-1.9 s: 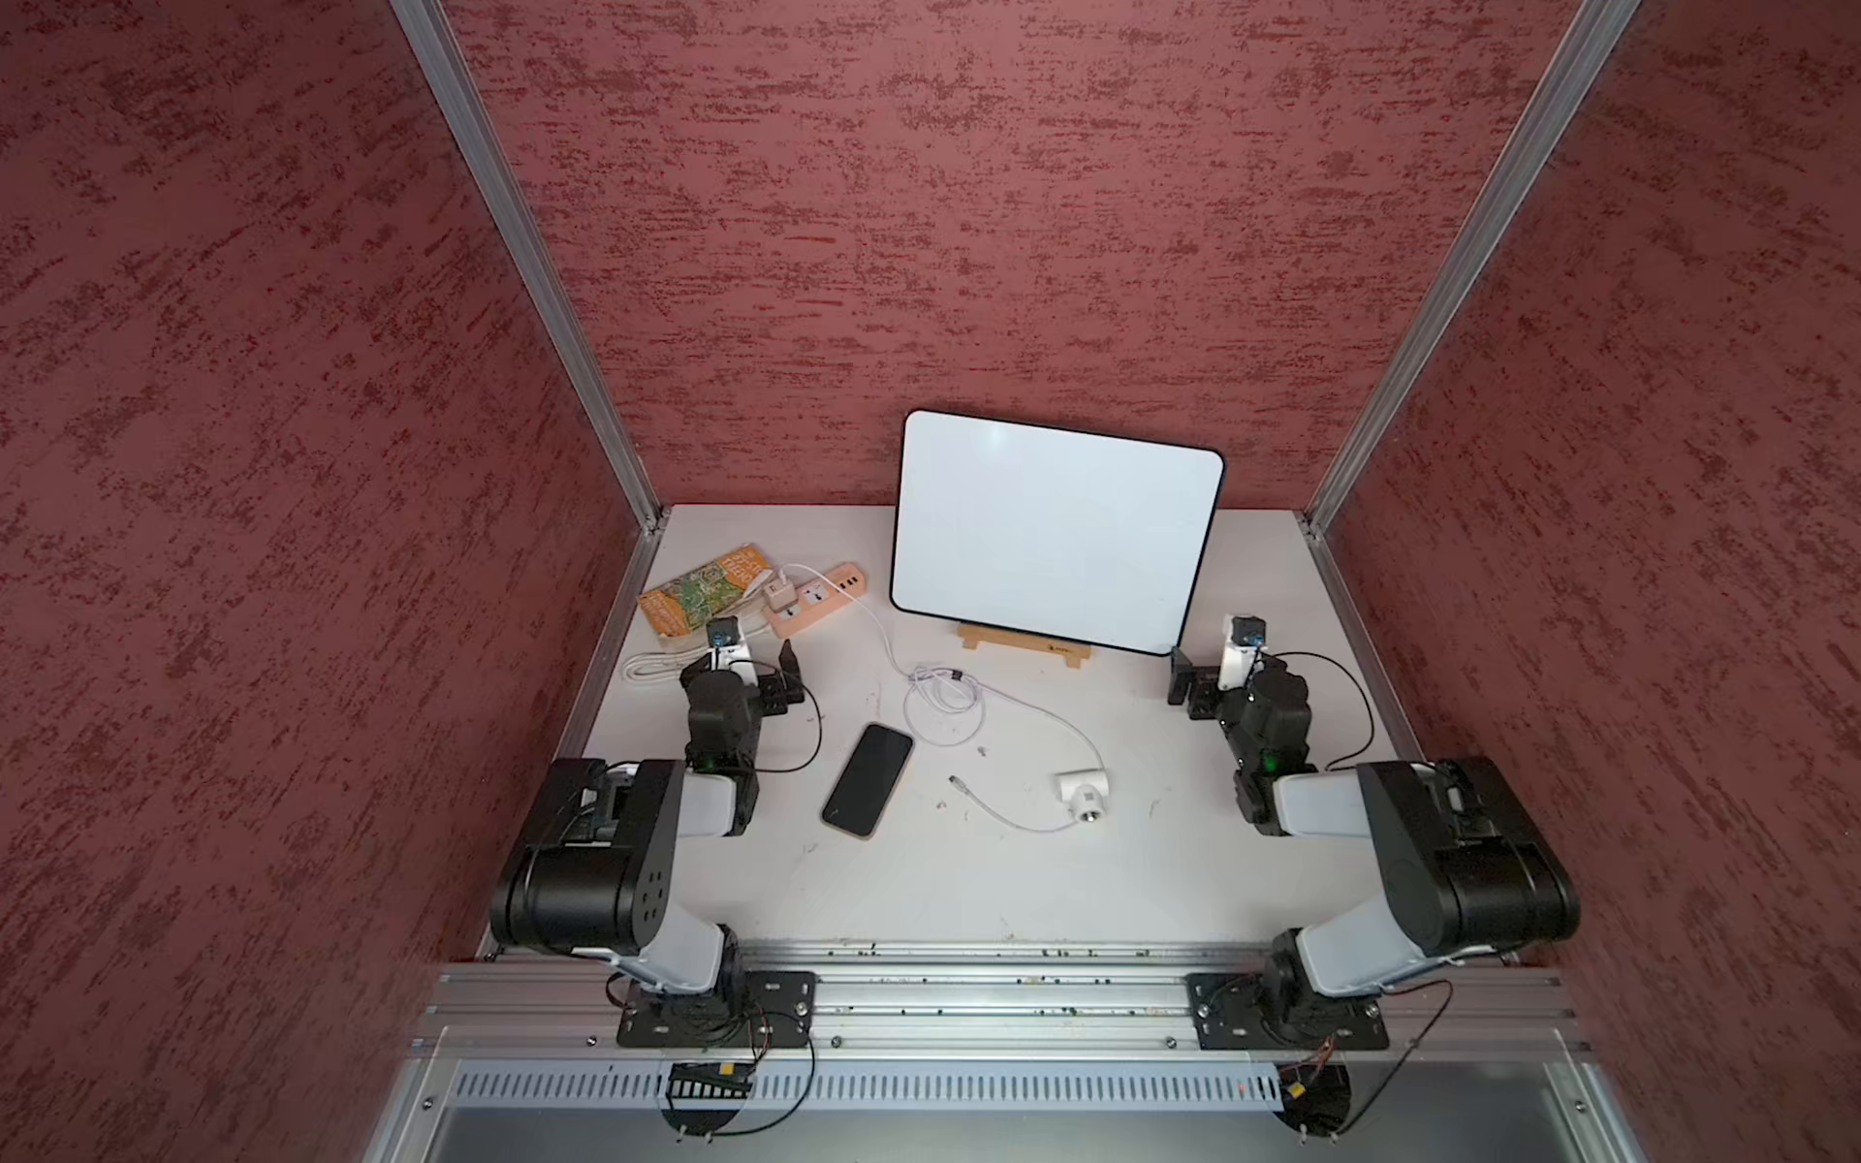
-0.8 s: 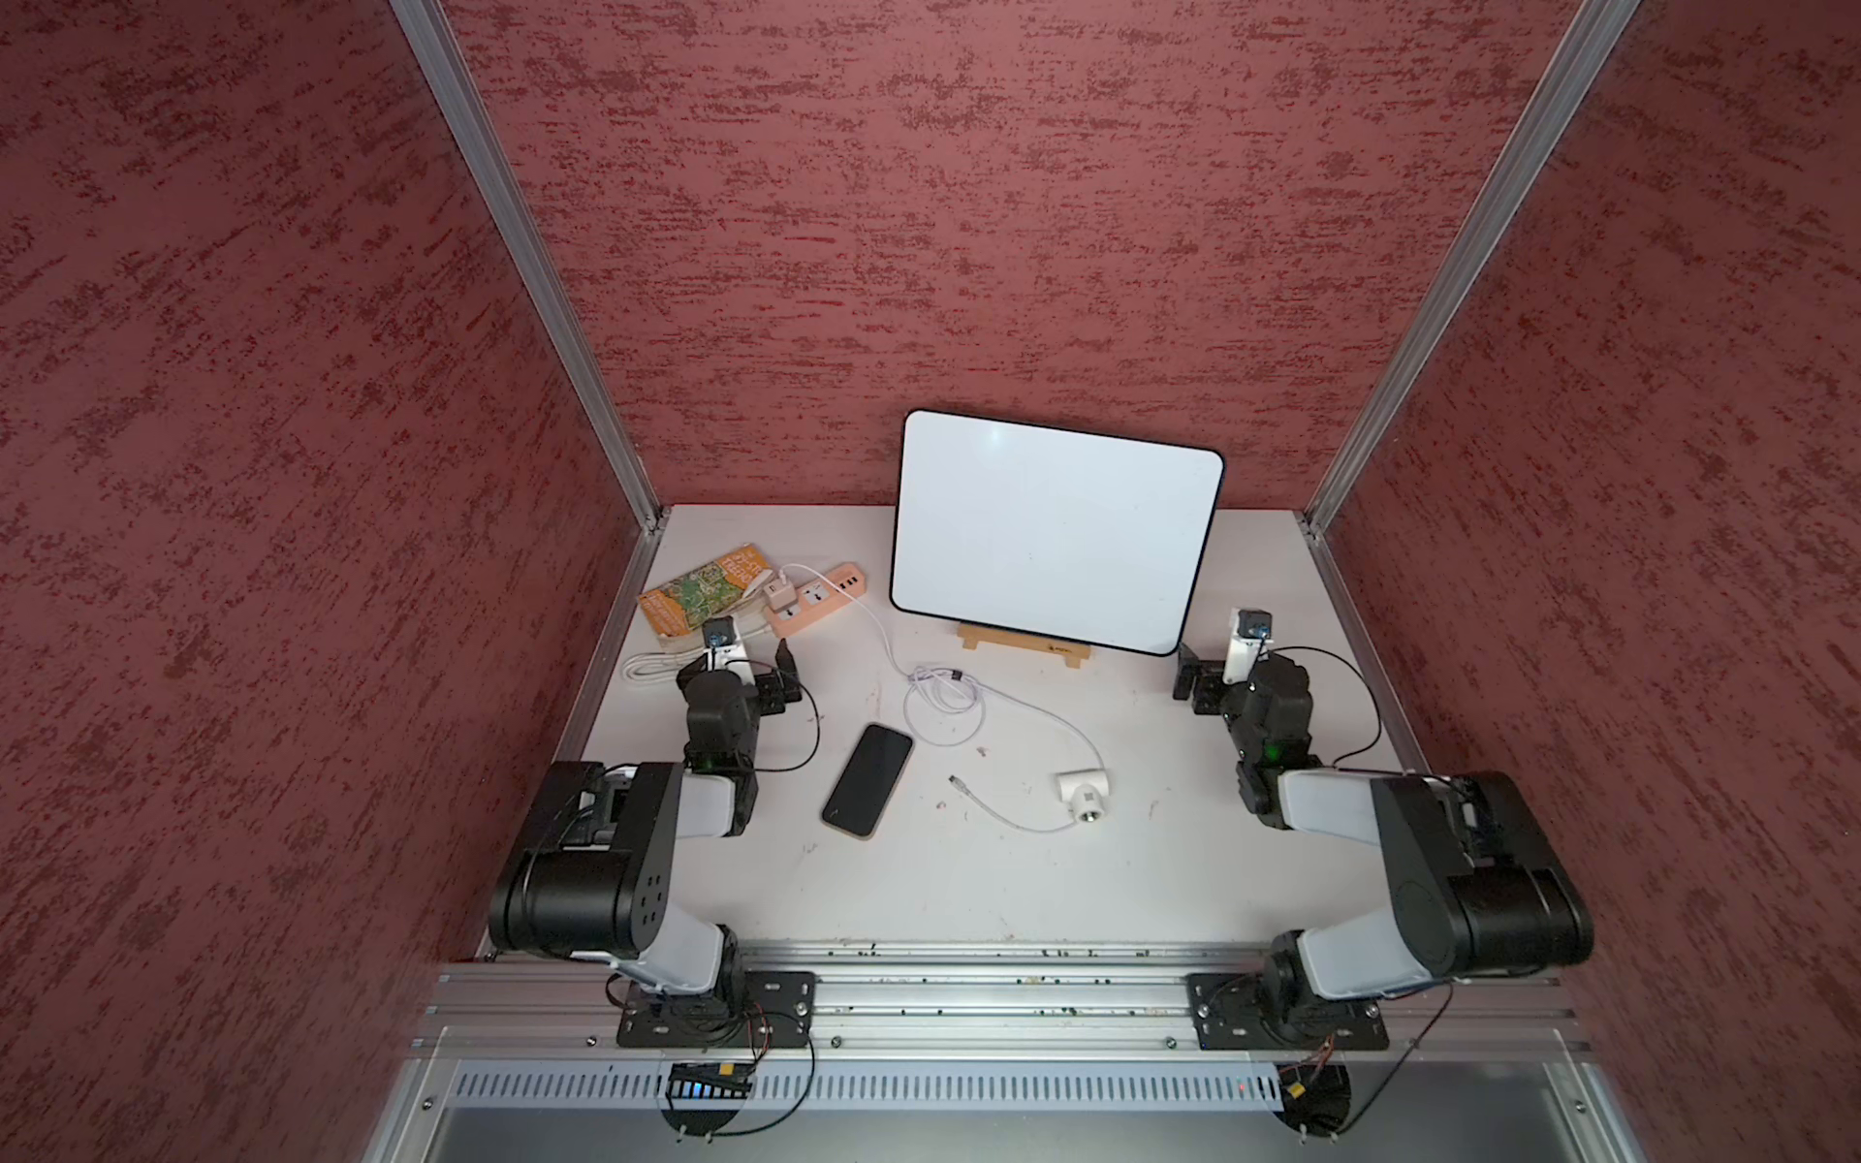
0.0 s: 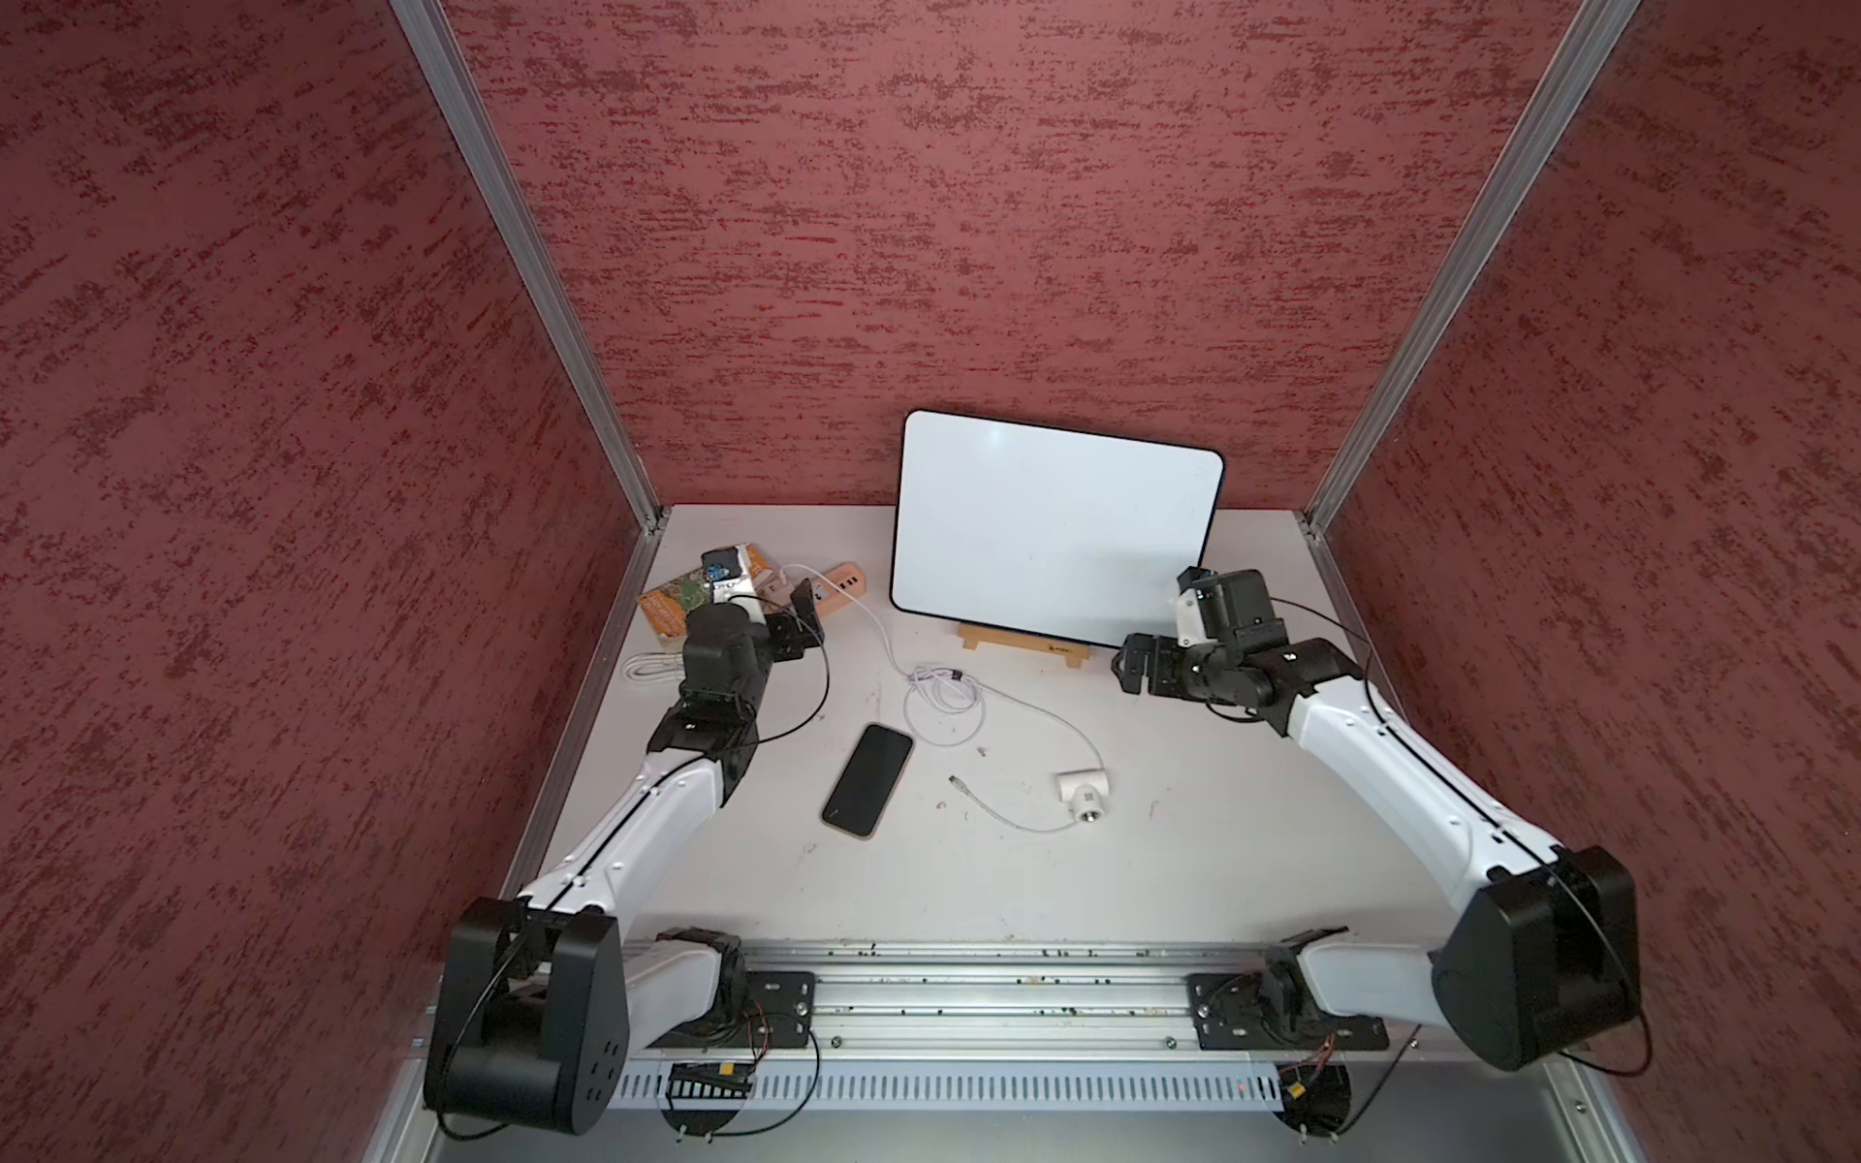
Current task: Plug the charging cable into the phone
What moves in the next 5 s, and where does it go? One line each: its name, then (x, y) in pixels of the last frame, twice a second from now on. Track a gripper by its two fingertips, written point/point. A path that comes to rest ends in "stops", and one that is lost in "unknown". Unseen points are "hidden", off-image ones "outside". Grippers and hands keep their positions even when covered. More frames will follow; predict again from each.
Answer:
white power adapter: (1082, 794) (1082, 794) (1082, 794) (1082, 794) (1084, 790) hidden hidden (1173, 670) (1229, 676) (1239, 691) (1239, 701)
robot's left gripper: (736, 594)/(809, 583) (850, 654)/(909, 641) (885, 713)/(945, 700) (879, 722)/(940, 710) (877, 723)/(939, 711) (877, 724)/(937, 710) (900, 710)/(955, 695) stops
robot's right gripper: (1113, 665)/(1181, 673) (1046, 740)/(1116, 734) (1047, 791)/(1117, 783) (1050, 795)/(1110, 789) (1060, 787)/(1106, 783) (1065, 761)/(1113, 758) (1084, 694)/(1133, 698) (1157, 648)/(1203, 665) (1217, 658)/(1259, 684) (1225, 677)/(1264, 706) (1227, 686)/(1266, 714)

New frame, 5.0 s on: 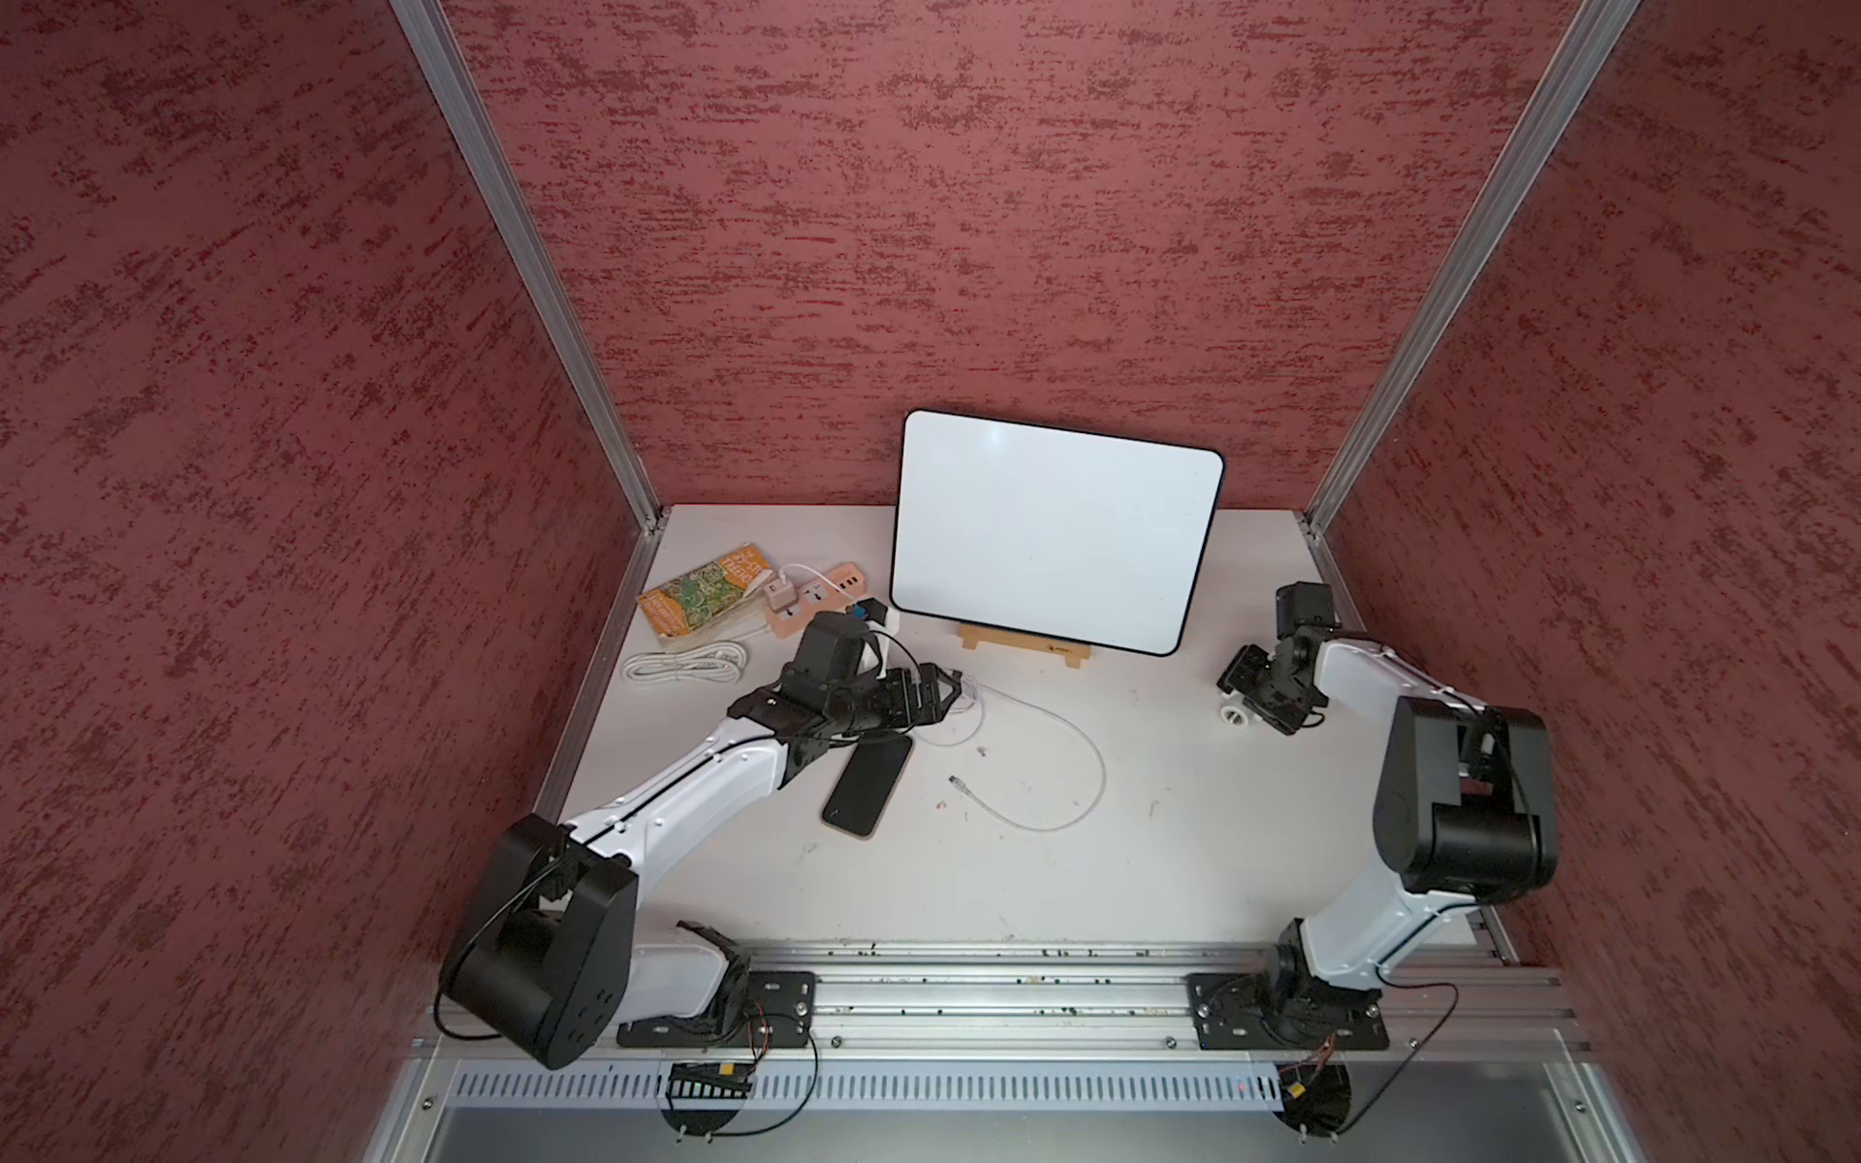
robot's left gripper: (903, 696)/(959, 688) (906, 696)/(962, 686) (906, 697)/(962, 686) (907, 703)/(962, 689) (884, 711)/(935, 685) (841, 731)/(888, 692) (841, 735)/(887, 695) (841, 737)/(887, 696) (843, 740)/(887, 699) (878, 707)/(907, 671) (908, 693)/(937, 667)
robot's right gripper: (1227, 686)/(1266, 714) (1225, 691)/(1265, 718) (1217, 673)/(1277, 713) (1148, 631)/(1214, 649) (1020, 713)/(1074, 690) (970, 819)/(1008, 777) (976, 822)/(1005, 792) (982, 817)/(1001, 796) (980, 804)/(982, 801) (993, 760)/(995, 758) (1005, 734)/(1008, 732)

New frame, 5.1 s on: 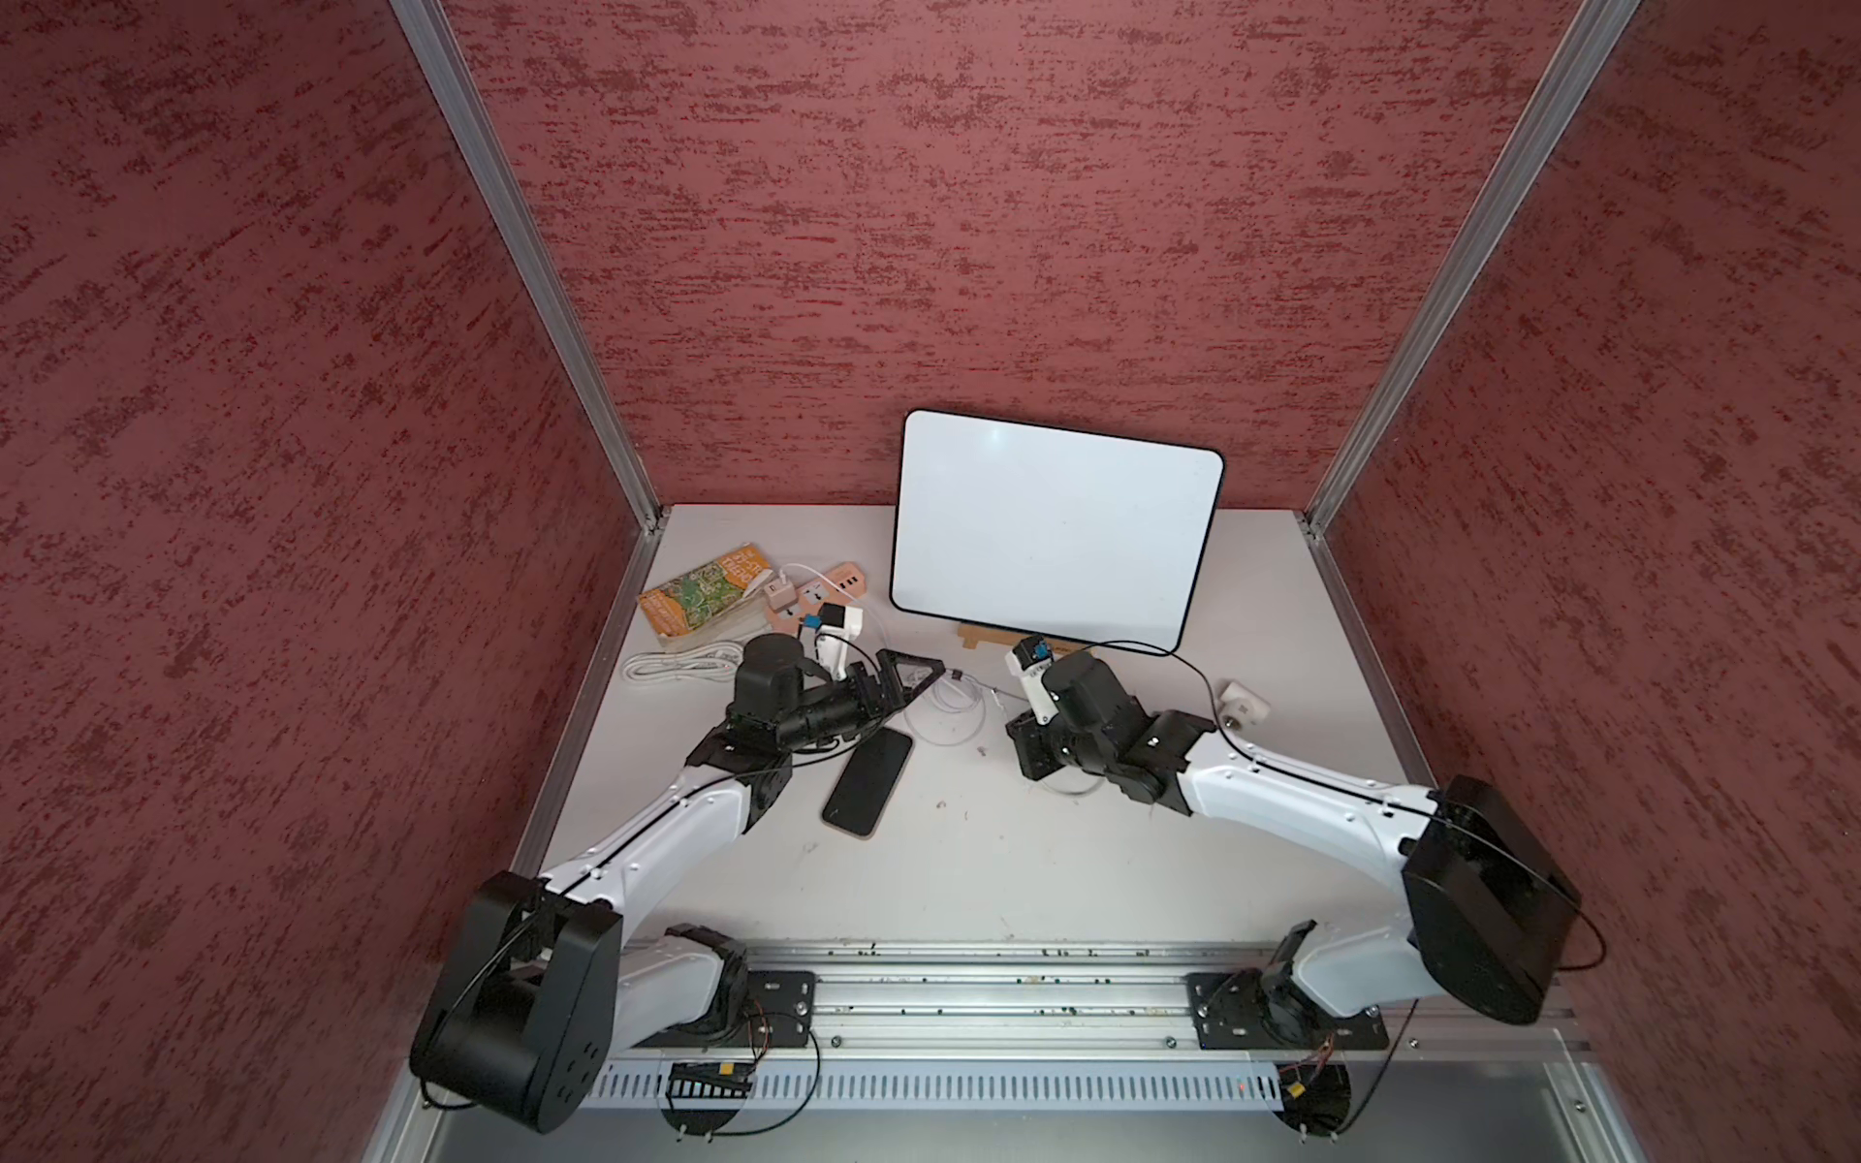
robot's left gripper: (914, 692)/(943, 668) (942, 682)/(972, 665) (968, 677)/(993, 666) (980, 687)/(997, 678) (985, 687)/(994, 682) (990, 682)/(992, 680) (982, 687)/(986, 685) (966, 686)/(971, 685) stops
robot's right gripper: (1010, 729)/(1012, 728) (1013, 713)/(1015, 712) (1007, 713)/(1010, 712) (1001, 716)/(1004, 715) (996, 720)/(998, 718) (995, 718)/(997, 717) (986, 707)/(1002, 700) (977, 708)/(994, 700) (958, 715)/(975, 706) stops

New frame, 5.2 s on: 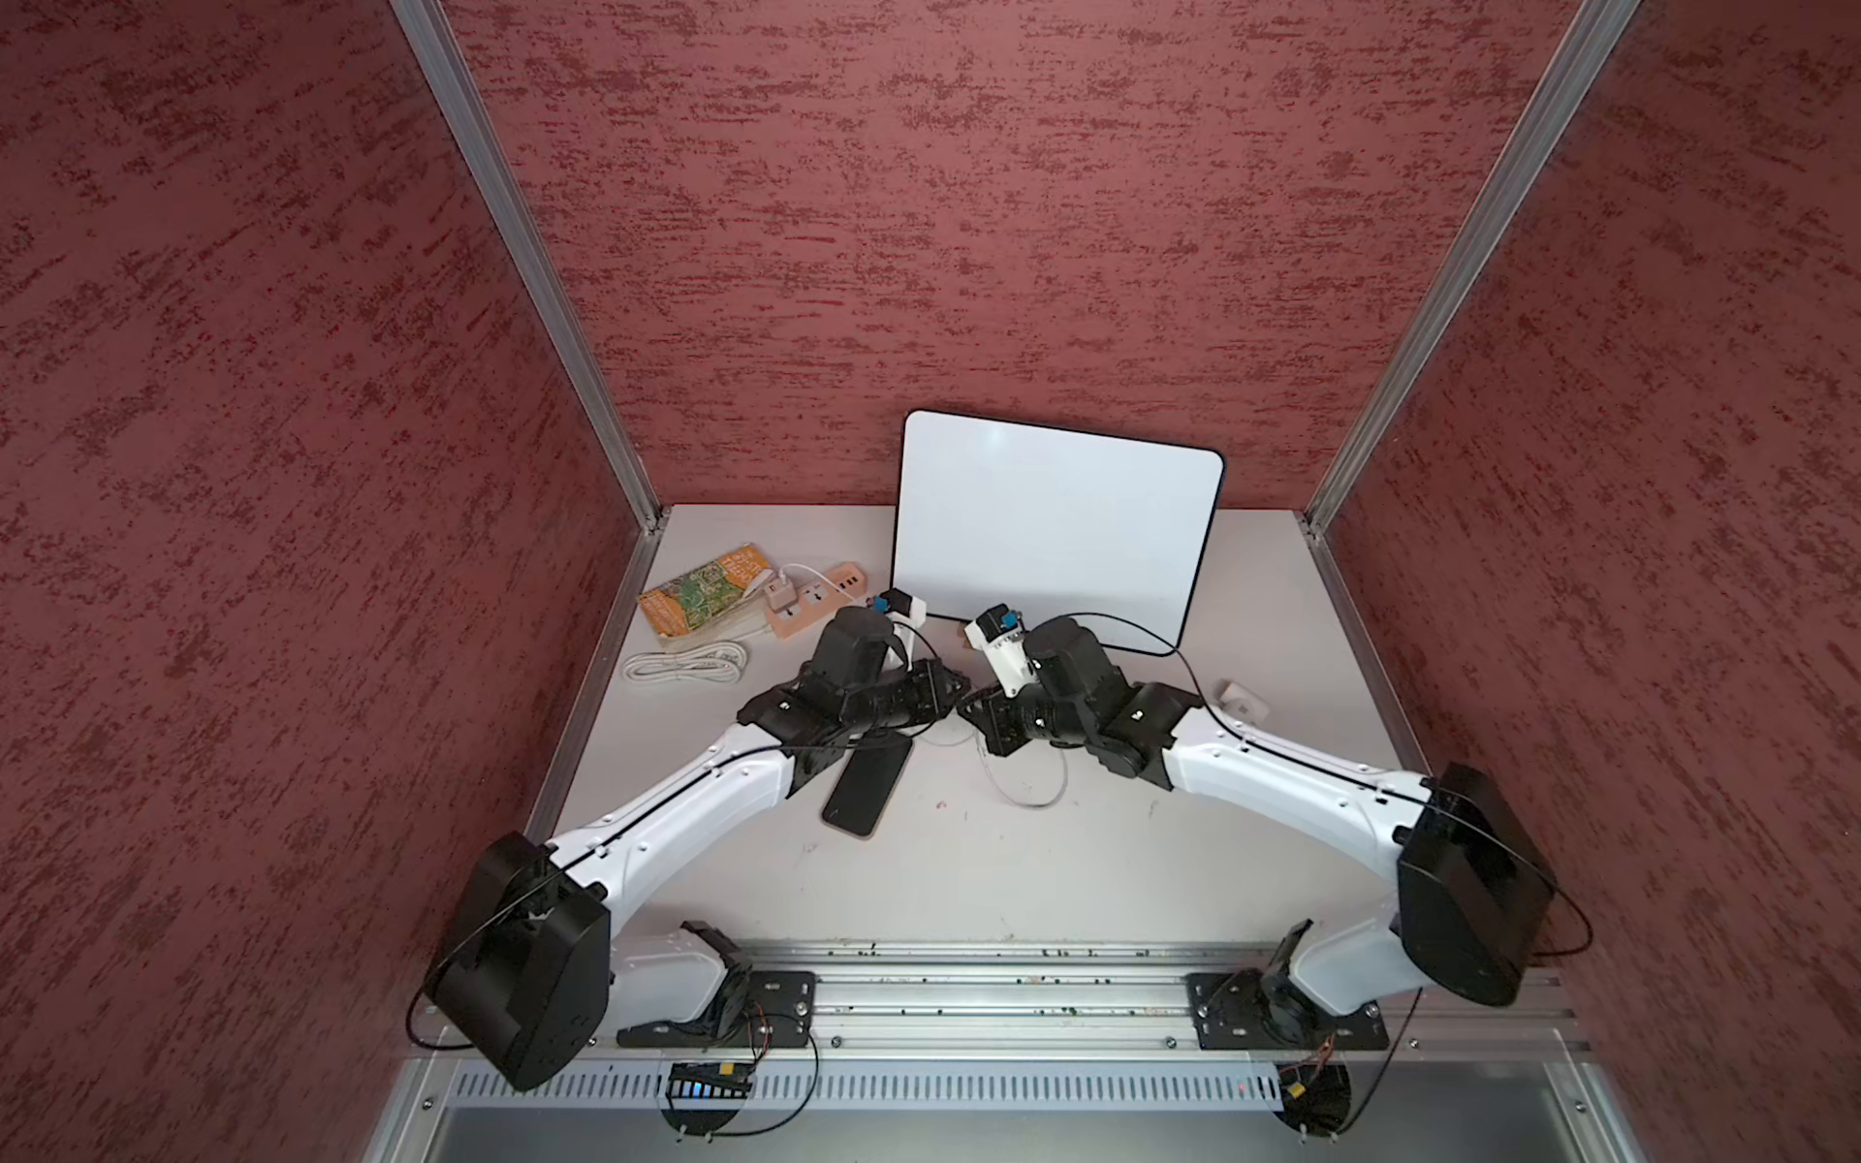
robot's left gripper: (965, 686)/(970, 685) (922, 694)/(981, 682) (891, 708)/(955, 697) (858, 740)/(928, 737) (850, 739)/(918, 750) (850, 737)/(917, 752) (846, 746)/(911, 765) (854, 745)/(917, 768) (861, 749)/(917, 770) stops
robot's right gripper: (961, 706)/(965, 704) (958, 714)/(963, 712) (966, 696)/(971, 694) (999, 694)/(1004, 693) (1023, 709)/(1028, 707) (1027, 714)/(1032, 713) (1031, 717)/(1036, 715) stops

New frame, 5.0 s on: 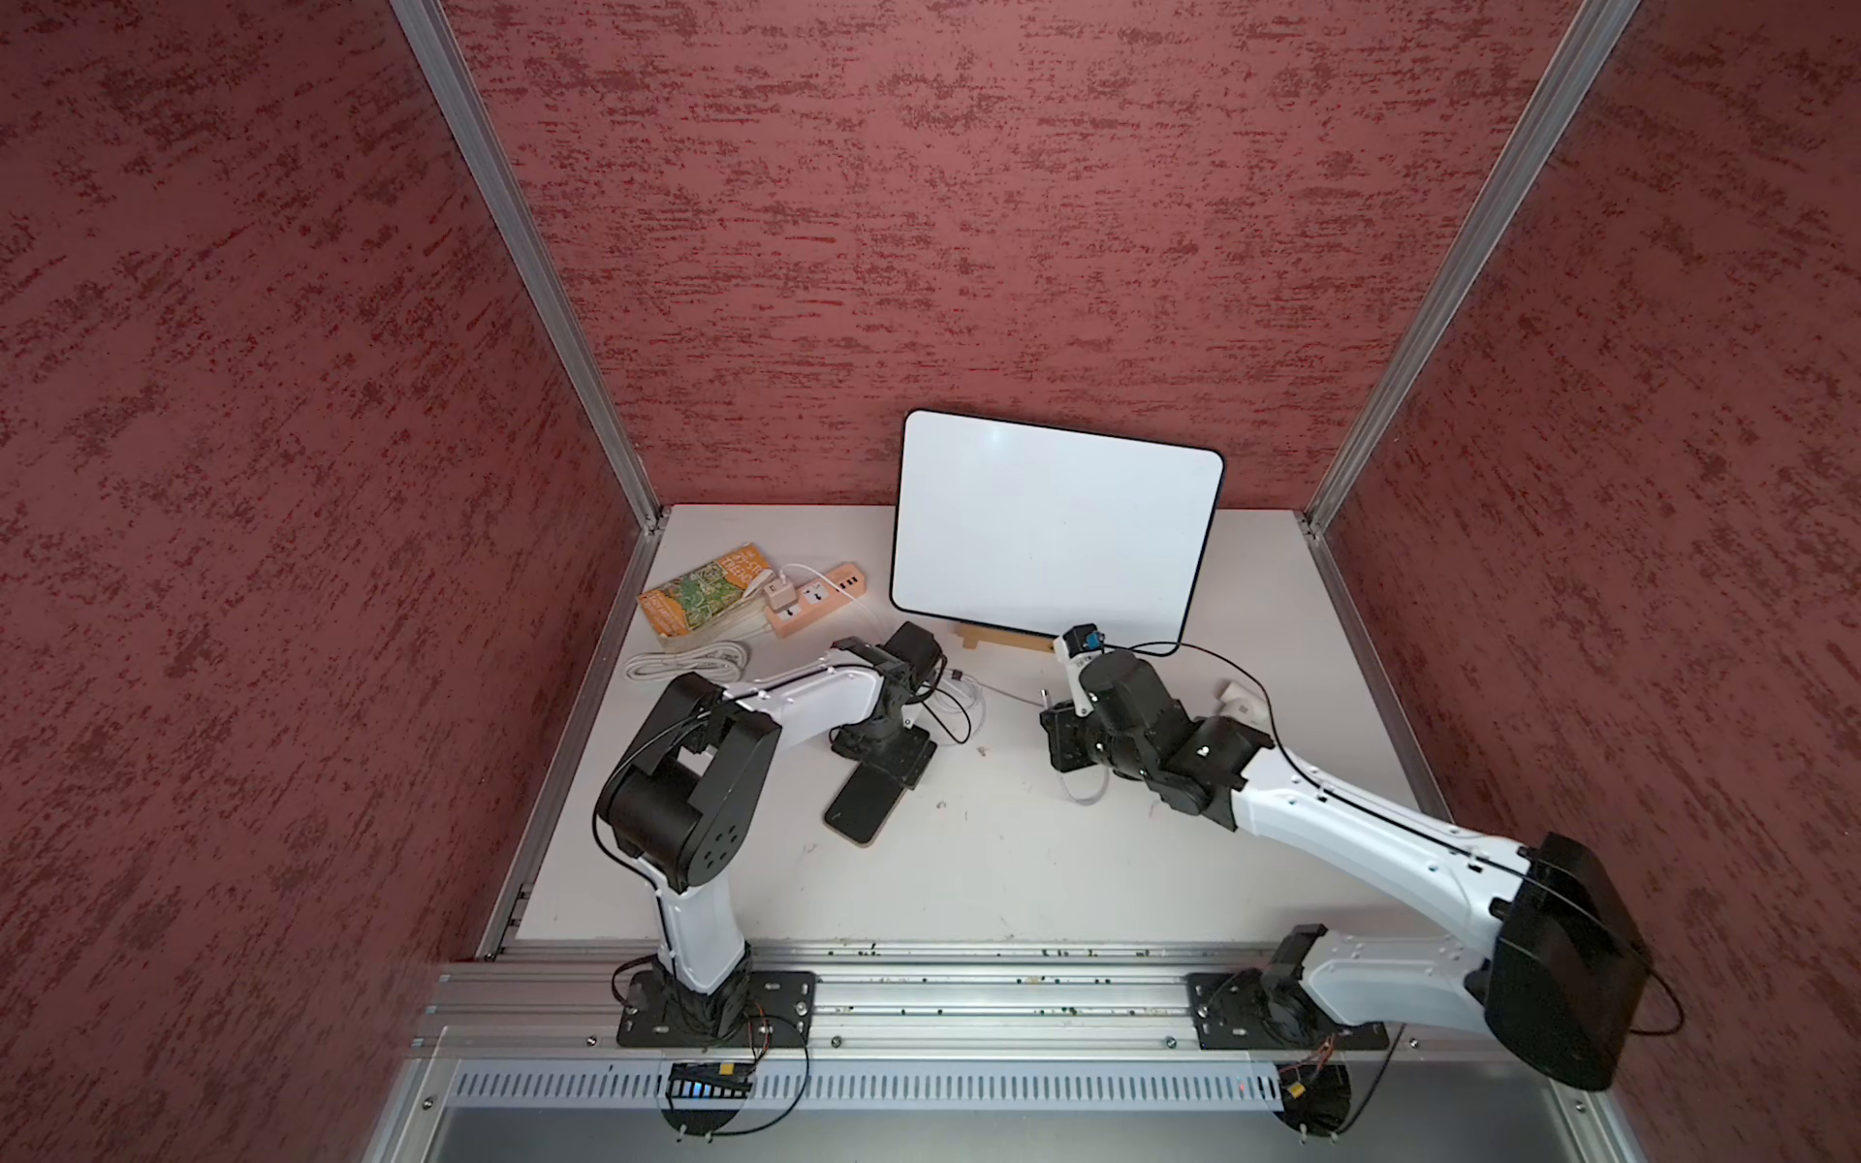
black smartphone: (872, 788) (882, 769) (898, 743) (903, 716) (881, 712) (878, 710) (872, 712) (875, 721) stops
robot's left gripper: (866, 759)/(912, 782) (863, 758)/(912, 779) (884, 723)/(937, 720) (868, 711)/(913, 676) (845, 717)/(891, 684) (843, 719)/(882, 678) (835, 720)/(876, 679) (838, 728)/(881, 688) stops
robot's right gripper: (1044, 718)/(1049, 717) (1051, 717)/(1057, 716) (1053, 716)/(1058, 715) (1047, 710)/(1052, 708) (1024, 717)/(1028, 715) (998, 736)/(1002, 732) (964, 789)/(968, 784) (959, 803)/(962, 797) (950, 798)/(952, 793) stops

